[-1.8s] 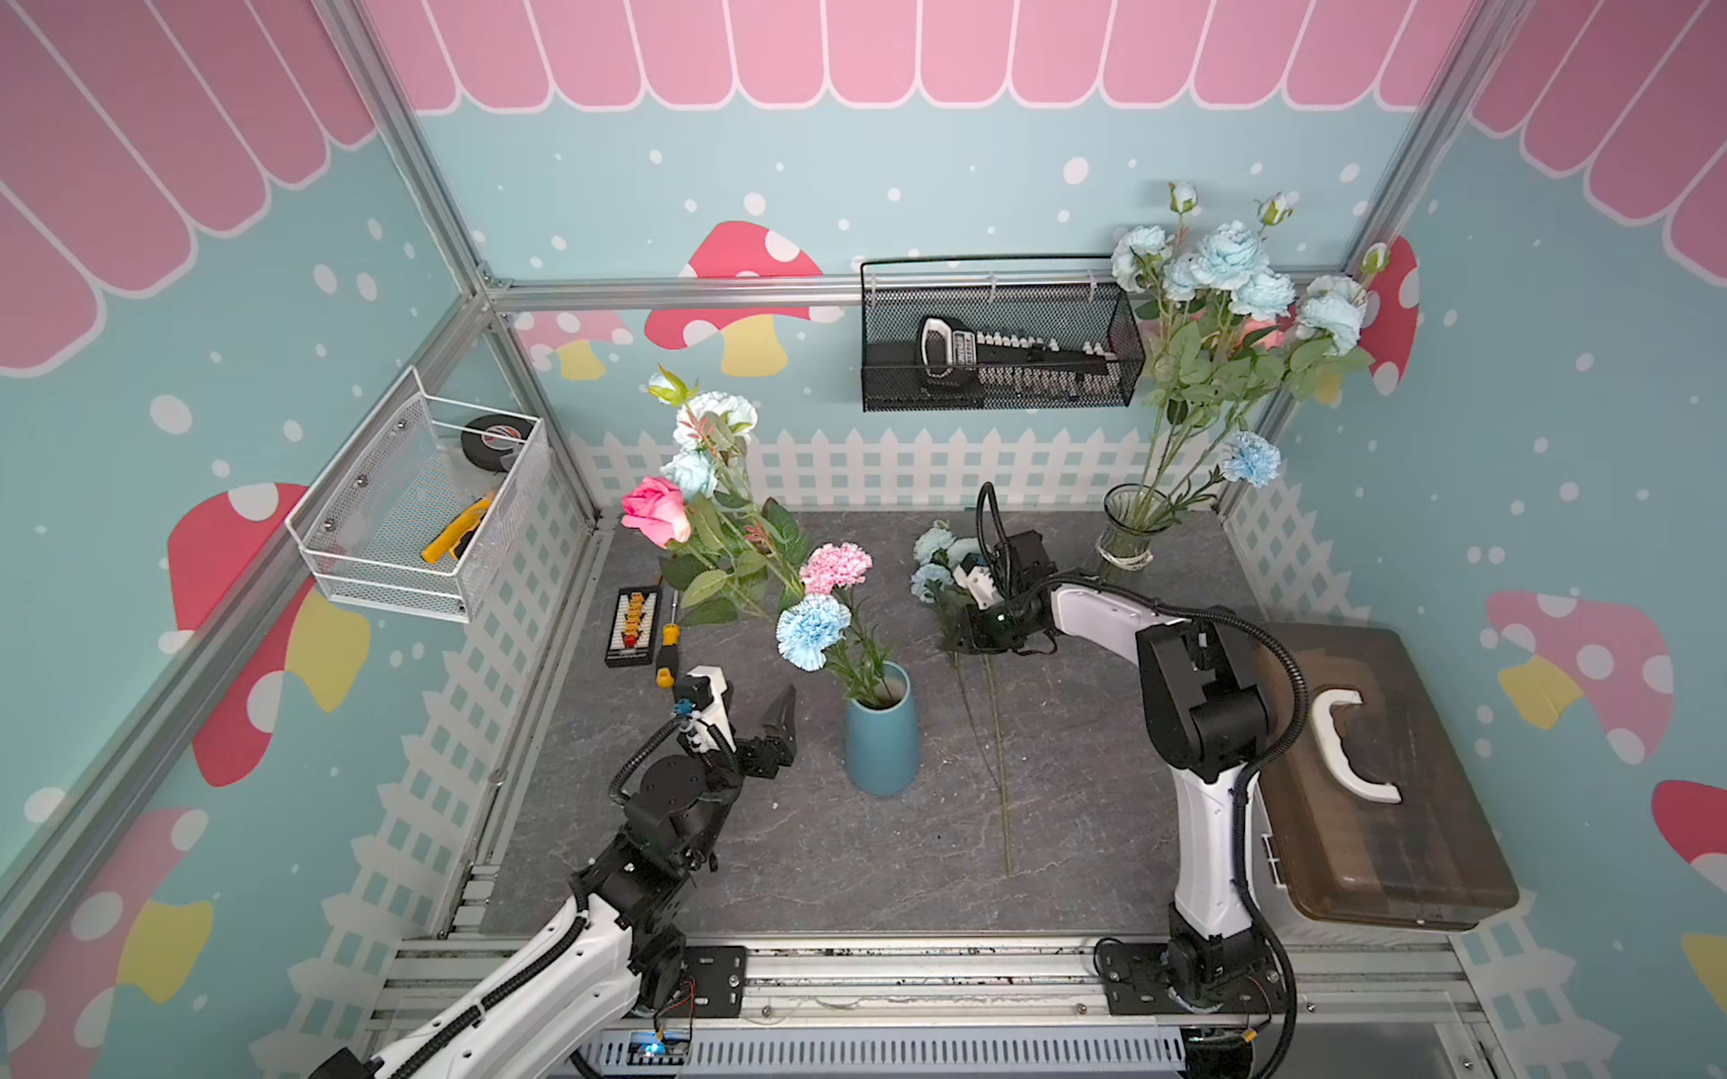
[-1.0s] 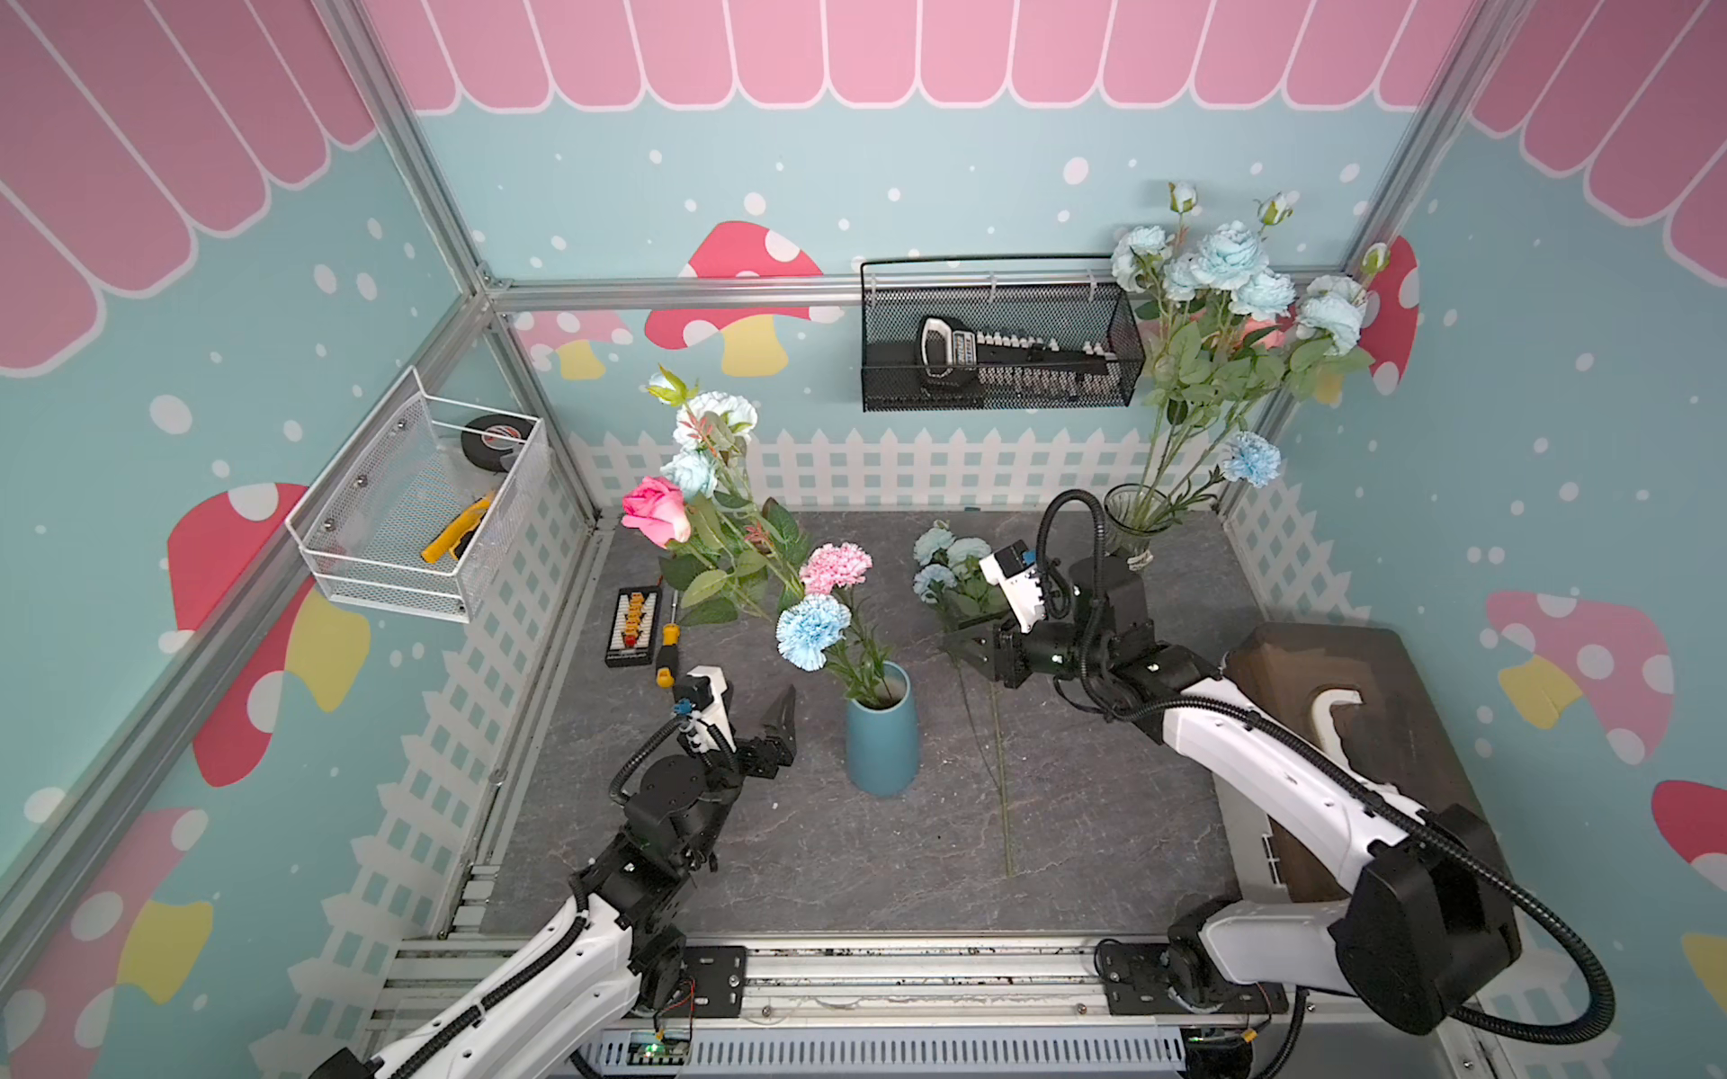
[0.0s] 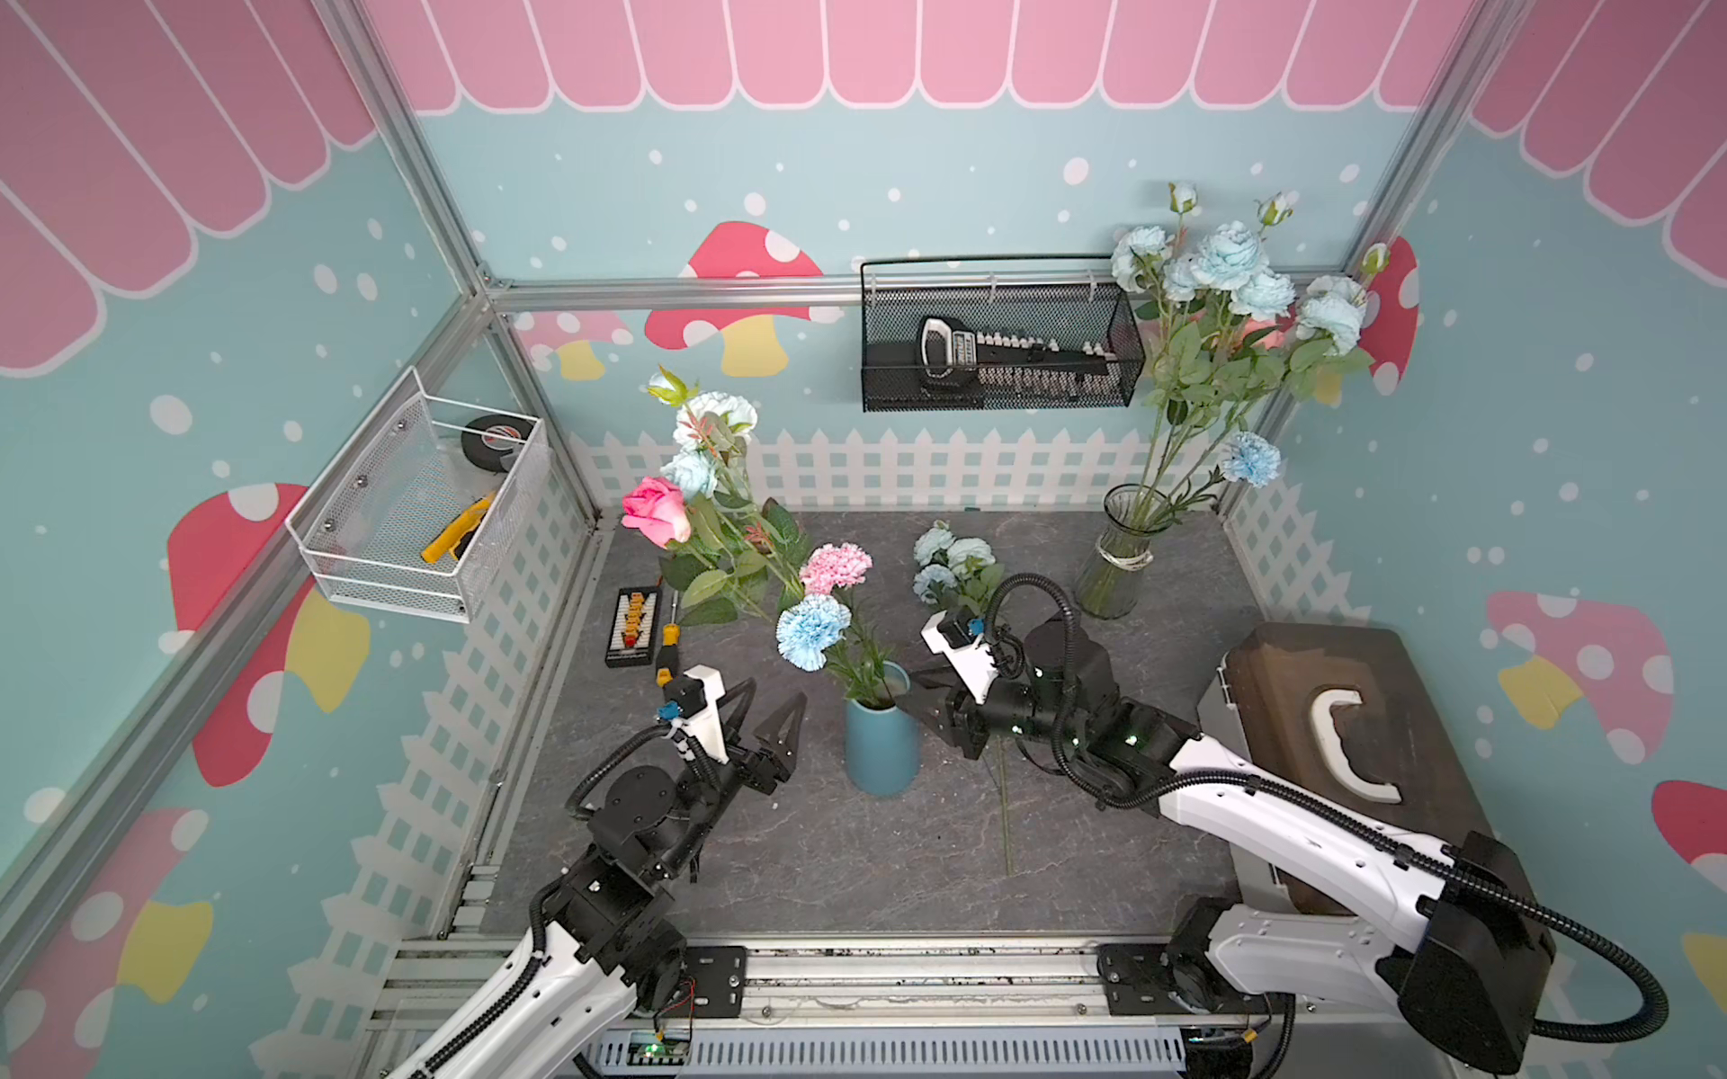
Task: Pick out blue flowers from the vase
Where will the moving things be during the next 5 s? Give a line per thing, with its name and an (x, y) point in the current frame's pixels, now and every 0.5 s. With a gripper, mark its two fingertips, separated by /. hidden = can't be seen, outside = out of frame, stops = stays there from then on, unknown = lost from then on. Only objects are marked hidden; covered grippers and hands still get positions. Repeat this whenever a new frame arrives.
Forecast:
blue carnation: (834, 653) (834, 653) (828, 654) (823, 654) (837, 632) (852, 625) (857, 640) (837, 621) (820, 598) stops
pink rose: (715, 572) (715, 572) (713, 575) (710, 580) (713, 582) (739, 567) (751, 589) (759, 584) (760, 568) stops
pink carnation: (850, 612) (850, 612) (848, 612) (845, 612) (848, 612) (846, 612) (880, 608) stops
robot's left gripper: (758, 683)/(804, 698) (769, 698)/(817, 711) (770, 699)/(818, 712) (772, 695)/(818, 712) (806, 694)/(847, 719) (852, 679)/(894, 707) (872, 652)/(911, 676) (889, 655)/(898, 661) stops
robot's right gripper: (896, 700)/(909, 681) (876, 703)/(890, 682) (854, 695)/(867, 674) (857, 683)/(859, 679) (869, 649)/(869, 648) (879, 634)/(880, 633) (883, 642)/(883, 640) (886, 645)/(886, 644) (895, 661)/(908, 640) (879, 662)/(888, 647) (865, 650)/(872, 639)

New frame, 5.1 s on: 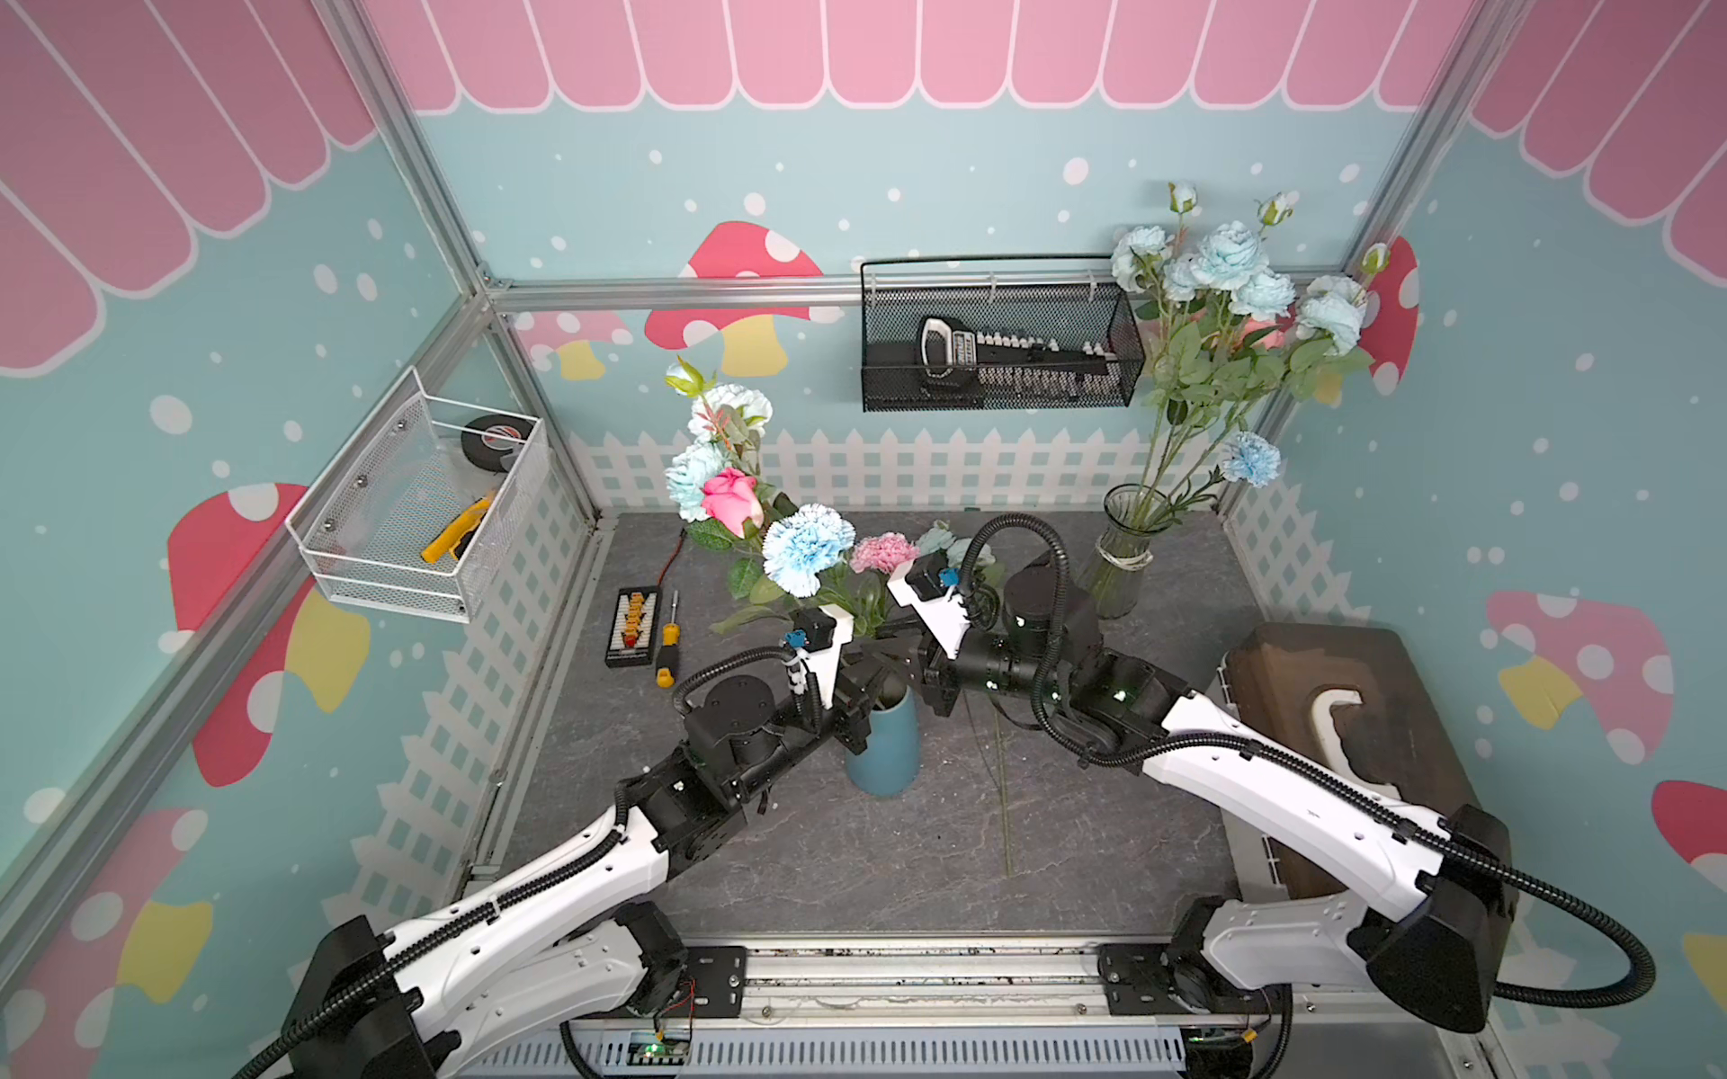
blue carnation: (828, 596) (828, 596) (845, 558) (858, 531) (985, 521) (1046, 543) (1027, 603) (1025, 631) (1025, 641) stops
pink rose: (769, 569) (769, 569) (785, 604) (753, 612) stops
robot's left gripper: (895, 654)/(897, 655) (892, 654)/(895, 656) (875, 645)/(908, 669) (851, 644)/(905, 682) (816, 652)/(882, 693) (803, 672)/(870, 710) (797, 685)/(863, 721) stops
robot's right gripper: (862, 649)/(869, 637) (861, 645)/(867, 636) (866, 639)/(867, 638) (885, 604)/(886, 603) (968, 593)/(969, 591) (1031, 619)/(1032, 619) (1027, 653)/(1028, 653) (1029, 664)/(1030, 664) (1028, 655)/(1028, 655) (1023, 657)/(1026, 657) (1031, 661)/(1052, 664)

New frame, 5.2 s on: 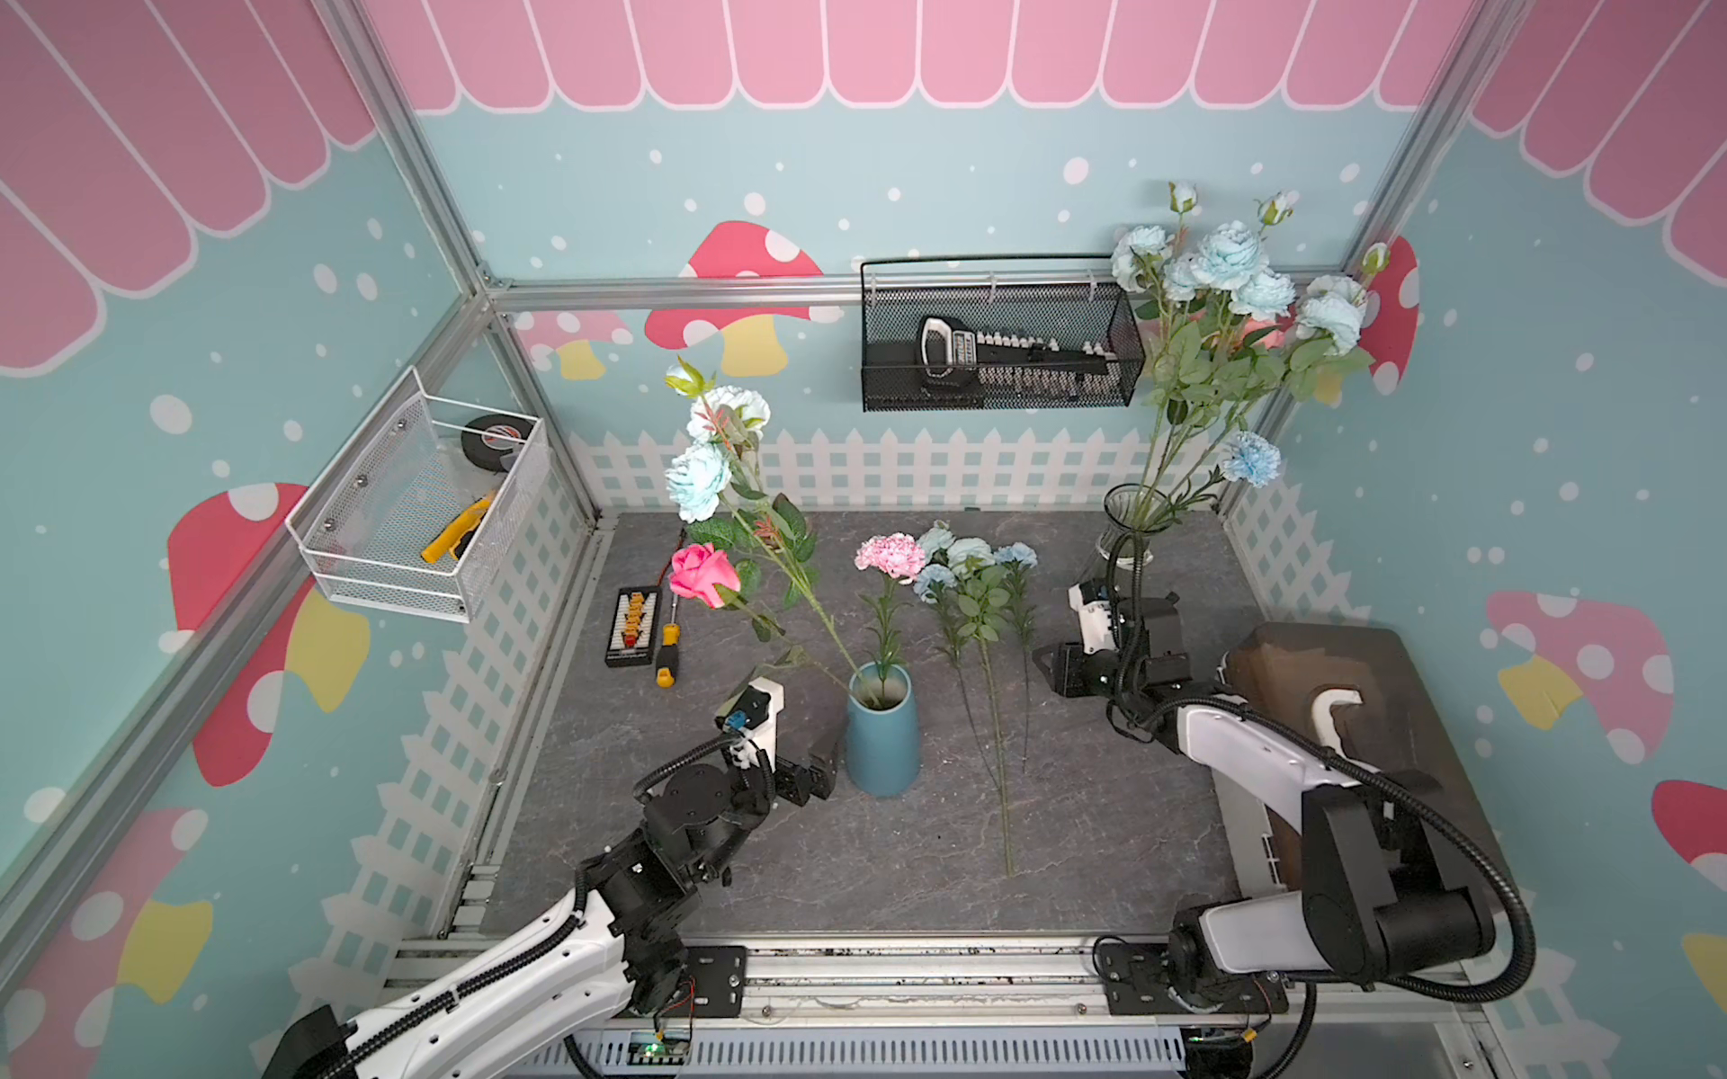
long pale blue rose spray: (758, 518) (758, 518) (758, 518) (758, 518) (759, 517) (766, 512) (775, 493) (790, 445) (827, 362) (888, 283) (996, 264)
pink rose: (747, 620) (747, 622) (747, 623) (747, 620) (747, 620) (751, 622) (766, 630) (767, 654) (744, 632) stops
robot's right gripper: (1034, 655)/(1056, 654) (998, 632)/(1020, 617) (872, 608)/(892, 585) (823, 643)/(841, 620) (817, 628)/(834, 609) (814, 630)/(815, 630) (815, 624)/(816, 623) (816, 589)/(816, 588) (835, 528)/(836, 527) (859, 490)/(860, 488) (935, 453)/(936, 452)

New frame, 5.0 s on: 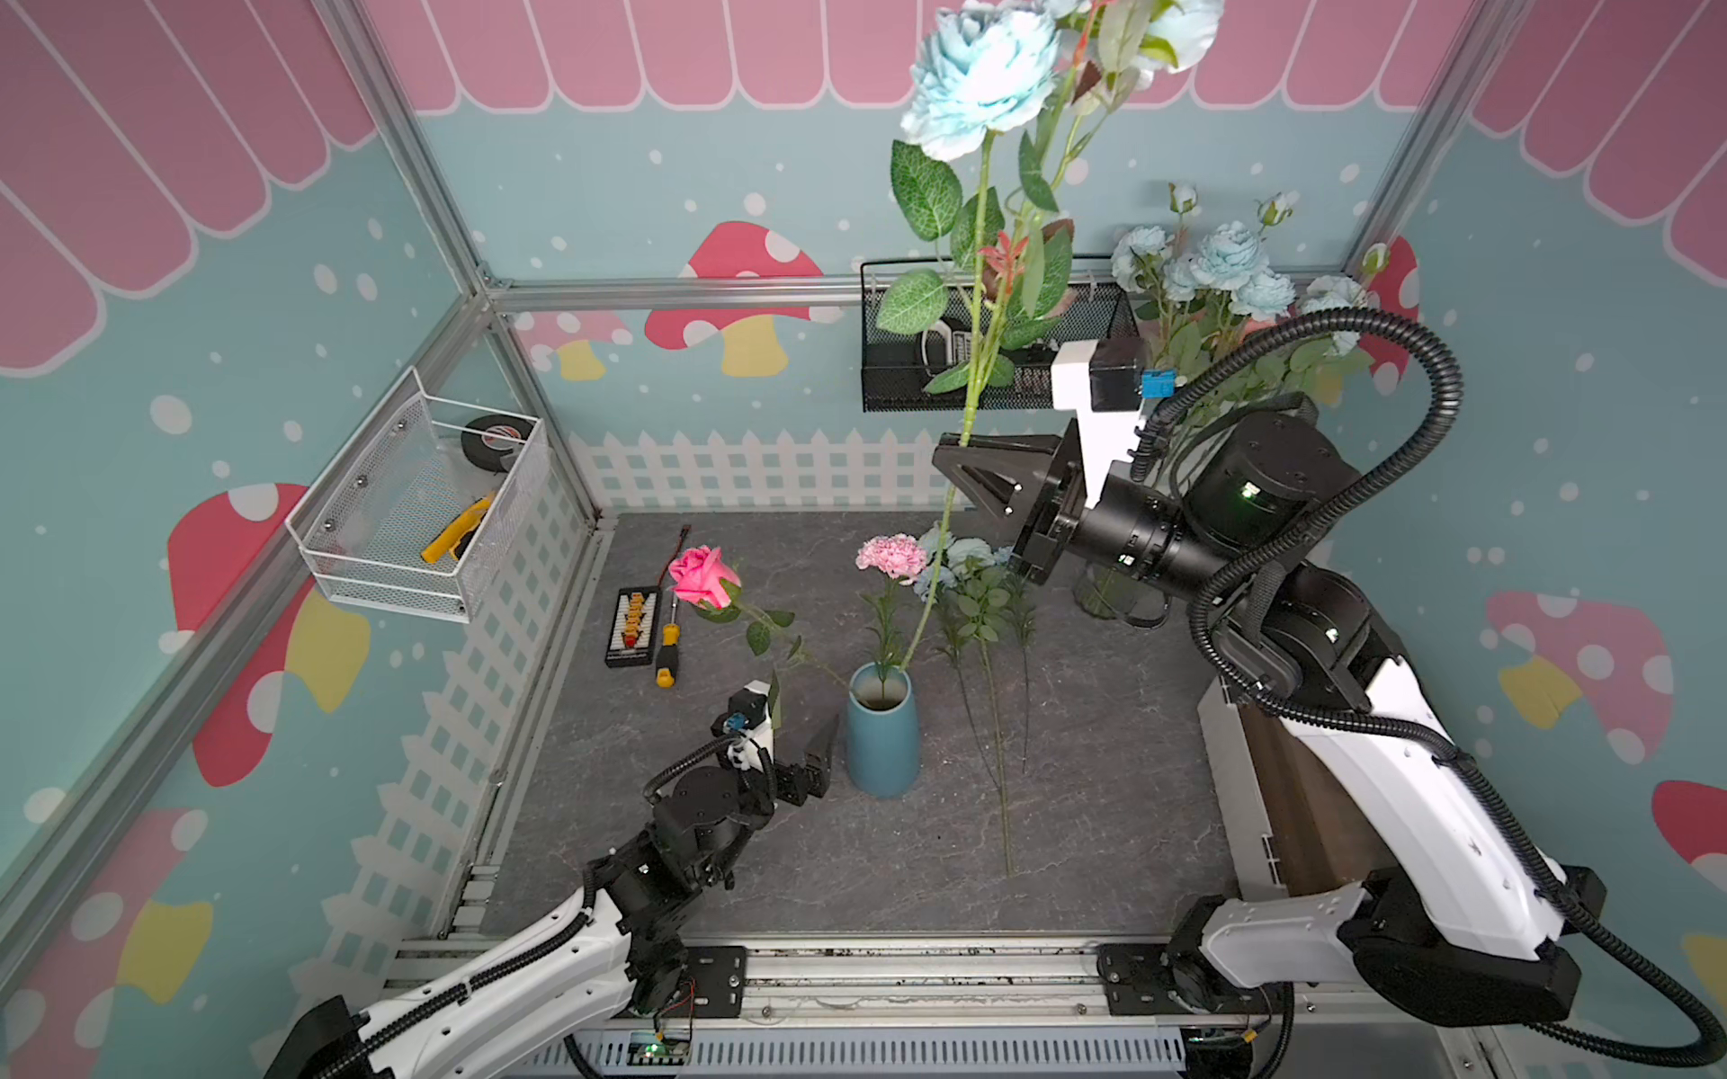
long pale blue rose spray: (996, 264) (1023, 339) (1050, 414) (1043, 477) (986, 524) (935, 571) (918, 605) (928, 634) (948, 645) stops
pink rose: (739, 620) (739, 620) (739, 620) (739, 620) (739, 620) (739, 620) (739, 620) (739, 620) (741, 620) (752, 620) (788, 597)
robot's left gripper: (772, 697)/(836, 719) (772, 697)/(836, 719) (773, 697)/(837, 719) (773, 696)/(837, 718) (774, 695)/(838, 717) (775, 695)/(839, 717) (775, 695)/(839, 717) (775, 695)/(839, 716) (775, 694)/(839, 716) (774, 689)/(834, 704) (826, 687)/(877, 697)
robot's right gripper: (935, 453)/(936, 452) (991, 488)/(992, 487) (1018, 543)/(1019, 542) (1032, 563)/(1032, 563) (989, 583)/(990, 583) (916, 617)/(917, 617) (905, 633)/(905, 633) (912, 649)/(913, 649) (937, 657)/(943, 657) (948, 641)/(968, 637) (955, 632)/(976, 627)

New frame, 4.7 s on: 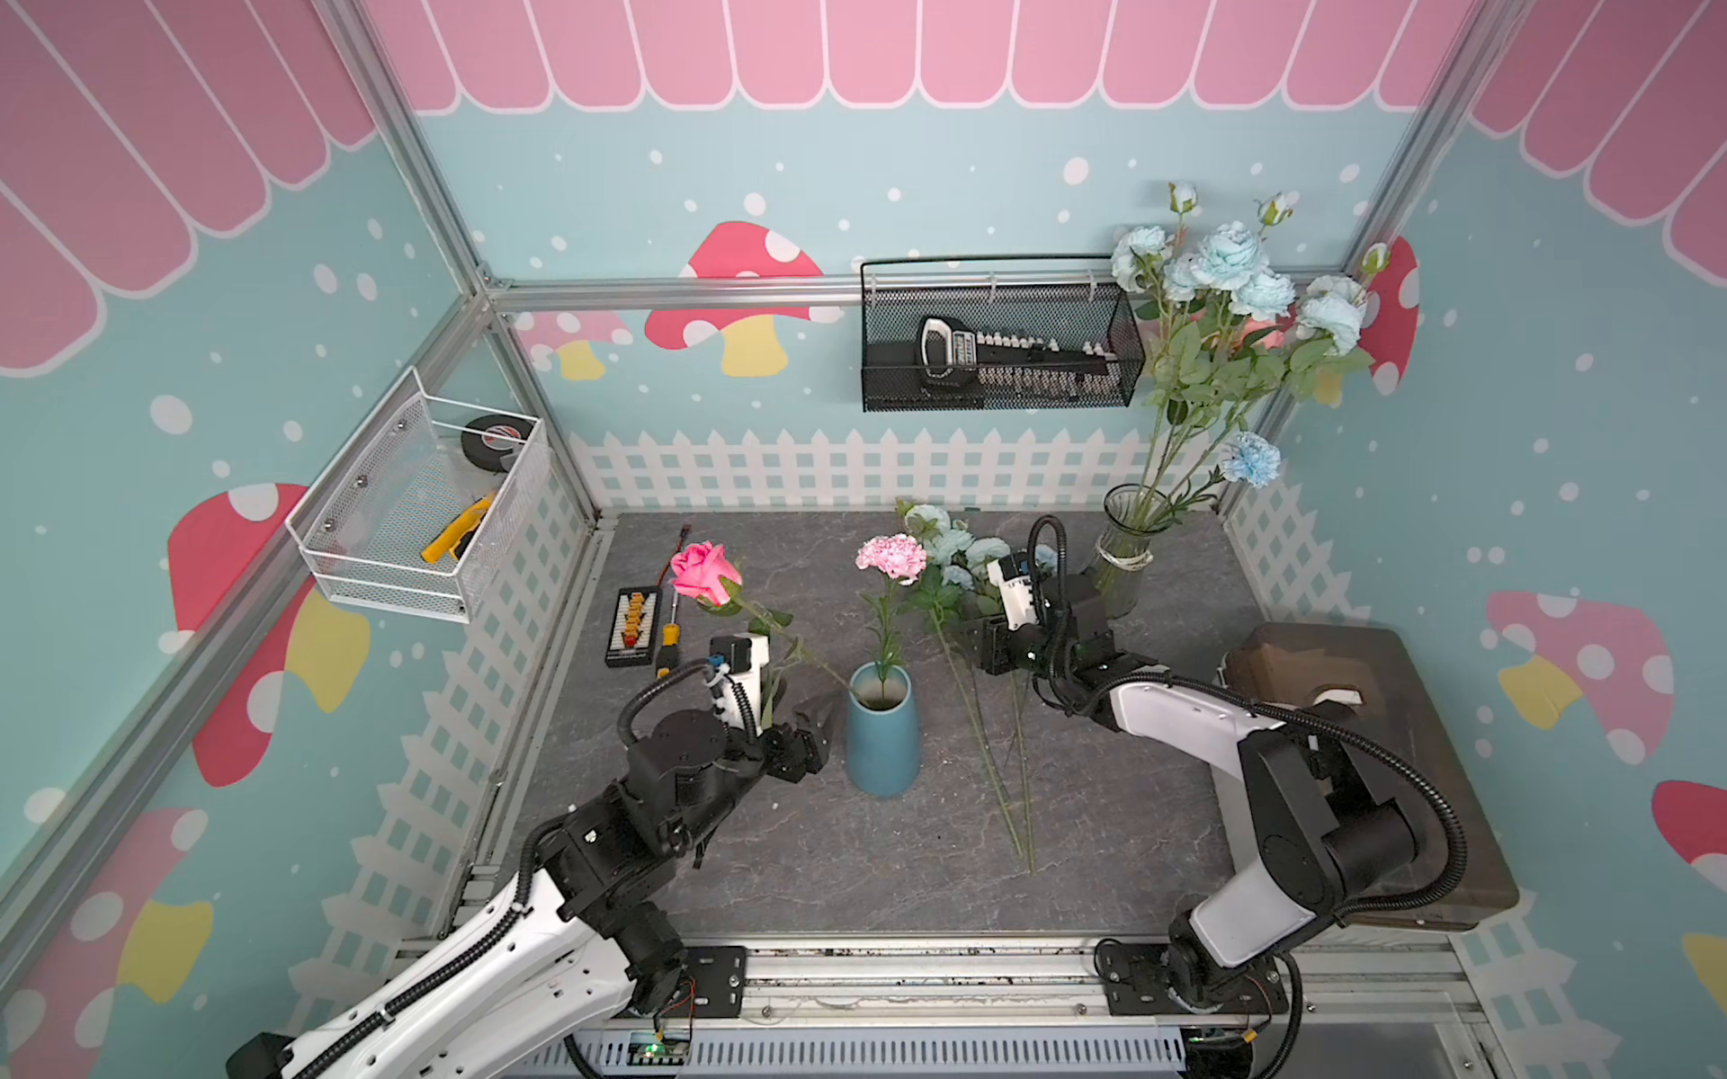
pink rose: (756, 620) (810, 581) (861, 550) (882, 541) (828, 506) (750, 429) (736, 405) (723, 403) (713, 407) stops
pink carnation: (888, 607) (888, 613) (891, 618) (890, 610) (832, 574) (753, 494) (739, 463) (727, 458) stops
teal vase: (880, 731) (880, 731) (880, 732) (874, 727) (843, 694) (761, 591) (741, 568) (724, 568) stops
robot's left gripper: (788, 681)/(842, 694) (820, 685)/(867, 691) (839, 673)/(880, 677) (854, 677)/(865, 678) (808, 653)/(816, 654) (721, 556)/(727, 556) (713, 516)/(718, 516) (677, 522)/(682, 521) (669, 507)/(693, 505) (640, 505)/(694, 503) (740, 637)/(800, 647)
robot's right gripper: (953, 629)/(973, 625) (960, 633)/(981, 629) (967, 632)/(988, 627) (968, 631)/(989, 627) (972, 629)/(994, 624) (979, 634)/(1001, 629) (981, 631)/(1003, 626) (980, 631)/(1002, 626) (979, 631)/(1001, 626) (979, 631)/(1001, 626) (1006, 624)/(1031, 618)

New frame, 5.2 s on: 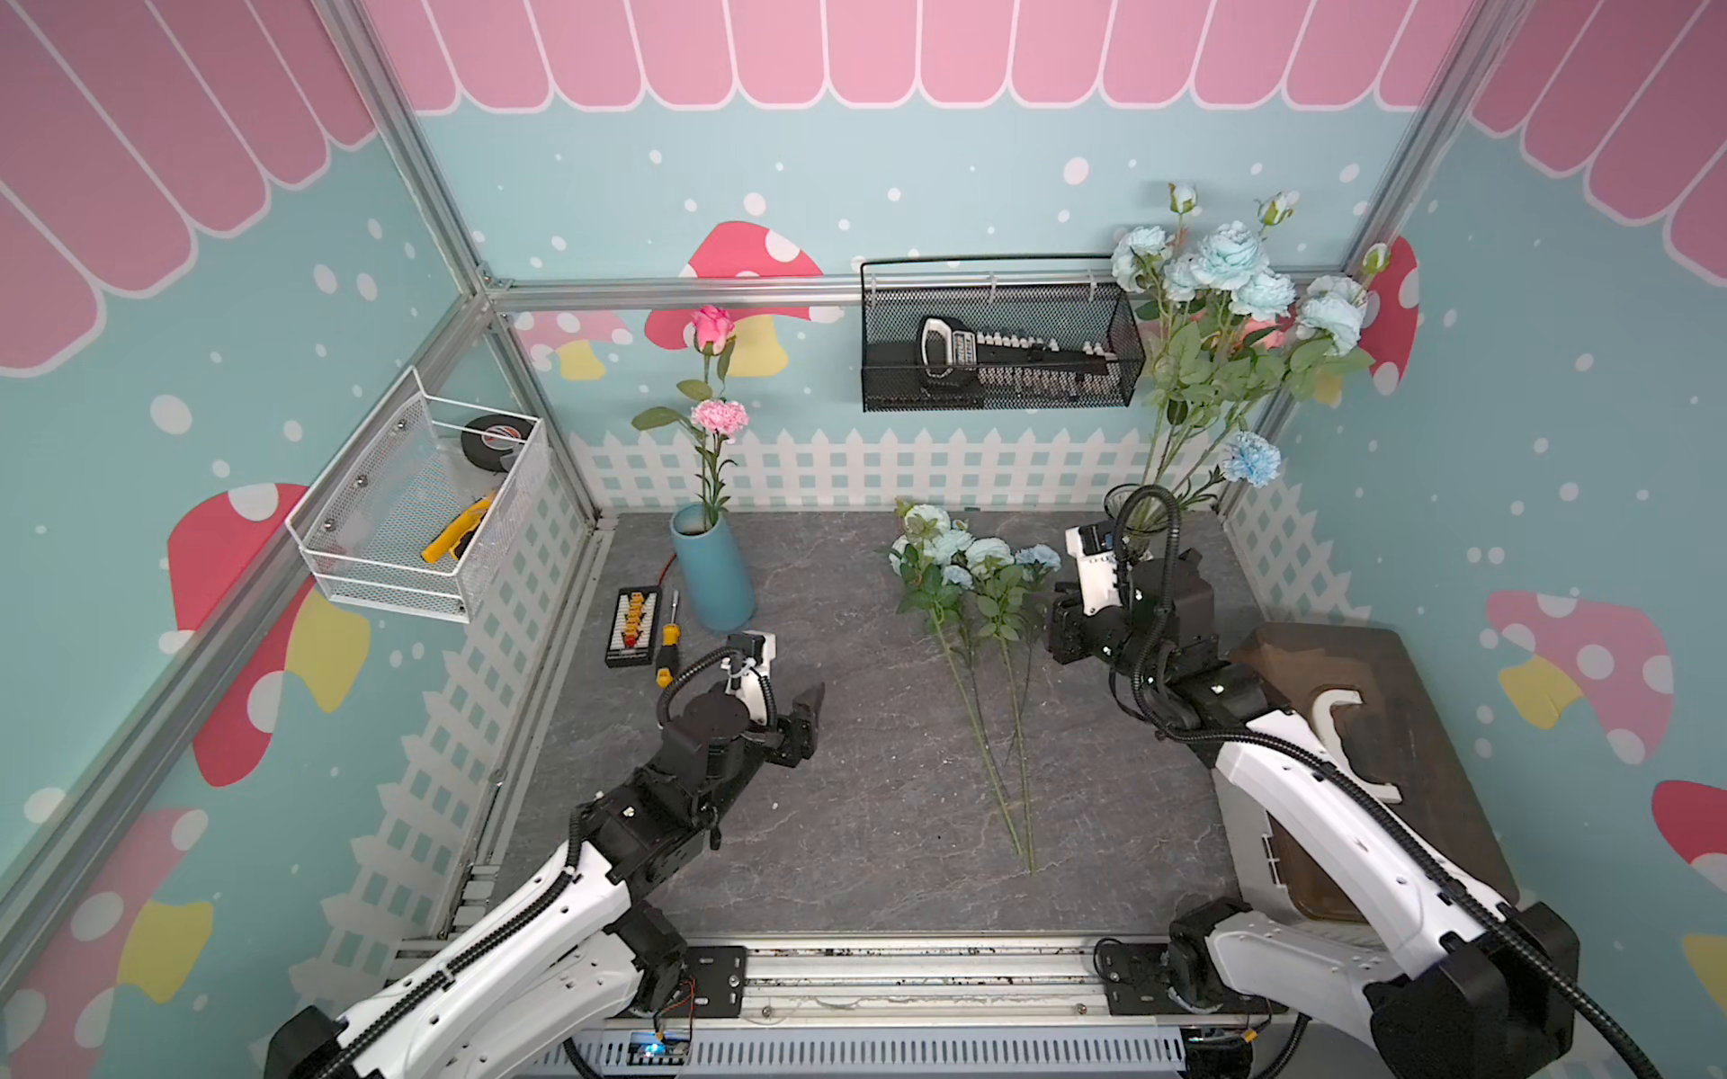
glass vase: (1120, 553) (1120, 553) (1120, 553) (1120, 553) (1128, 561) (1133, 571) (1090, 604) (1048, 600) (946, 651) (877, 696) (861, 712)
blue and peach flower bouquet: (1228, 351) (1228, 351) (1229, 351) (1230, 351) (1268, 374) (1303, 400) (1301, 456) (1259, 408) (1078, 426) (930, 473) (893, 502)
robot's left gripper: (767, 676)/(822, 687) (798, 686)/(849, 703) (807, 686)/(859, 706) (810, 683)/(862, 702) (810, 682)/(862, 701) (809, 680)/(861, 699) (809, 680)/(861, 699) (796, 679)/(848, 695) (730, 681)/(779, 674) stops
robot's right gripper: (1025, 596)/(1053, 589) (1082, 518)/(1106, 511) (1108, 515)/(1132, 509) (1107, 531)/(1132, 525) (1116, 530)/(1128, 528) (1133, 536)/(1138, 534) (1104, 558)/(1107, 556) (1051, 557)/(1054, 555) (934, 612)/(937, 609) (848, 686)/(851, 683) (844, 709)/(846, 706)

